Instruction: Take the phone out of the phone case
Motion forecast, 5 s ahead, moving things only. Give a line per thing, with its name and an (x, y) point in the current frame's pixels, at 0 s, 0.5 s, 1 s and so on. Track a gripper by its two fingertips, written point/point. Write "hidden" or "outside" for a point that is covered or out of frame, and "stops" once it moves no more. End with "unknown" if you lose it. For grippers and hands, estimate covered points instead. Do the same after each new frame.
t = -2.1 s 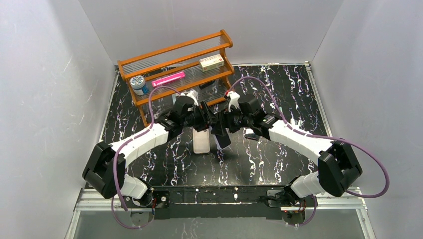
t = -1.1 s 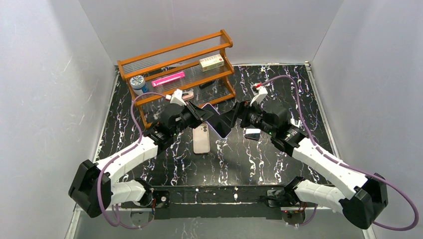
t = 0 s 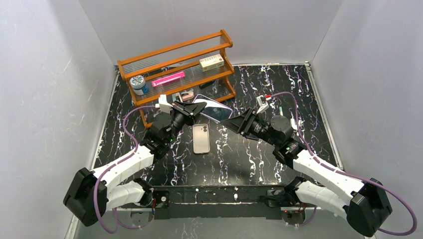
robot's left gripper: (206, 103)/(206, 102) (206, 103)/(206, 102) (206, 101)/(206, 100) (203, 98)/(203, 96) (208, 102)/(208, 100) (204, 101)/(204, 99) (212, 103)/(212, 102) (216, 102)/(217, 102) (218, 101)/(218, 101) (220, 99)/(220, 99) (221, 99)/(222, 98)
robot's right gripper: (221, 121)/(224, 122) (222, 119)/(223, 120) (222, 118)/(222, 118) (218, 115)/(218, 115) (213, 130)/(213, 130) (220, 131)/(222, 125) (221, 136)/(221, 126) (217, 137)/(217, 128) (216, 136)/(216, 132) (217, 134)/(216, 131) (218, 132)/(218, 128)

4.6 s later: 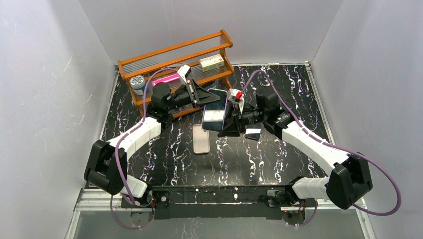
robot's right gripper: (217, 134)/(216, 130) (219, 131)/(219, 128) (220, 131)/(222, 129) (226, 126)/(230, 125) (230, 127)/(235, 128) (226, 126)/(228, 126) (225, 125)/(227, 126) (226, 124)/(229, 125) (225, 122)/(227, 124) (223, 120)/(225, 122) (219, 117)/(220, 118)

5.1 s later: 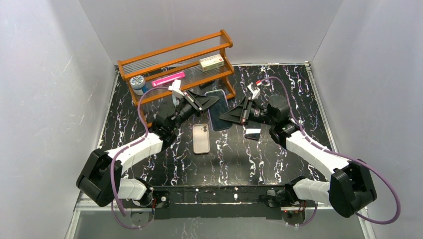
black smartphone: (219, 110) (222, 104) (225, 99) (225, 98) (226, 98) (226, 109) (228, 119) (245, 112) (244, 116) (243, 120) (243, 124)
lavender phone case: (219, 110) (222, 104) (225, 99) (225, 98) (226, 98) (220, 92) (215, 89) (221, 126) (219, 139) (214, 141) (214, 141)
robot's left gripper: (219, 99)/(220, 98) (212, 107)/(215, 104) (209, 115)/(213, 113) (214, 117)/(219, 115) (221, 111)/(222, 111) (221, 110)/(221, 109) (209, 100)/(210, 99) (215, 133)/(216, 133) (213, 147)/(214, 147) (204, 150)/(211, 146) (204, 148)/(216, 142)
robot's right gripper: (220, 116)/(220, 117) (223, 110)/(224, 110) (226, 105)/(226, 105) (227, 105)/(227, 105) (227, 105)/(227, 105) (229, 108)/(229, 108) (230, 125)/(230, 125) (245, 118)/(245, 118) (244, 121)/(244, 121) (243, 124)/(243, 125) (241, 128)/(242, 129)

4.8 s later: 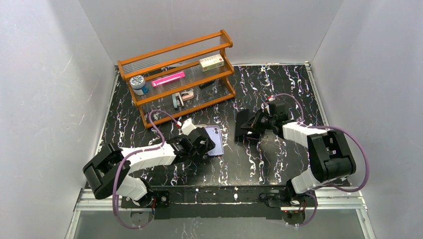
robot's left gripper: (204, 149)/(214, 144) (199, 148)/(213, 141) (195, 145)/(210, 137) (186, 141)/(202, 134) (179, 142)/(196, 139) (174, 145)/(189, 143) (171, 148)/(184, 145) (170, 146)/(187, 142) (178, 136)/(196, 132) (188, 136)/(206, 133) (196, 135)/(213, 133)
robot's right gripper: (242, 127)/(242, 127) (240, 126)/(246, 132) (240, 123)/(250, 130) (240, 124)/(253, 130) (240, 124)/(255, 128) (234, 124)/(249, 127) (231, 123)/(246, 127) (232, 123)/(247, 128) (236, 130)/(252, 134) (229, 129)/(244, 134) (233, 127)/(248, 131)

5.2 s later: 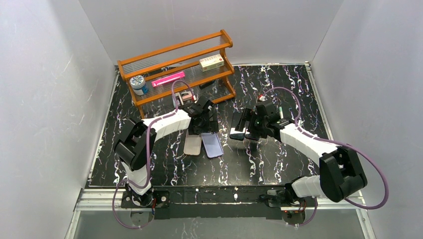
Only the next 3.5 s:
robot's left gripper: (199, 134)/(216, 132) (204, 129)/(221, 127) (213, 135)/(230, 136) (226, 144)/(244, 147) (222, 148)/(240, 151) (208, 138)/(227, 139) (166, 120)/(186, 114) (115, 117)/(137, 106)
robot's right gripper: (236, 129)/(251, 133) (241, 128)/(256, 132) (249, 129)/(266, 133) (263, 131)/(281, 137) (269, 131)/(287, 138) (271, 125)/(290, 131) (283, 119)/(303, 124) (300, 118)/(323, 124)

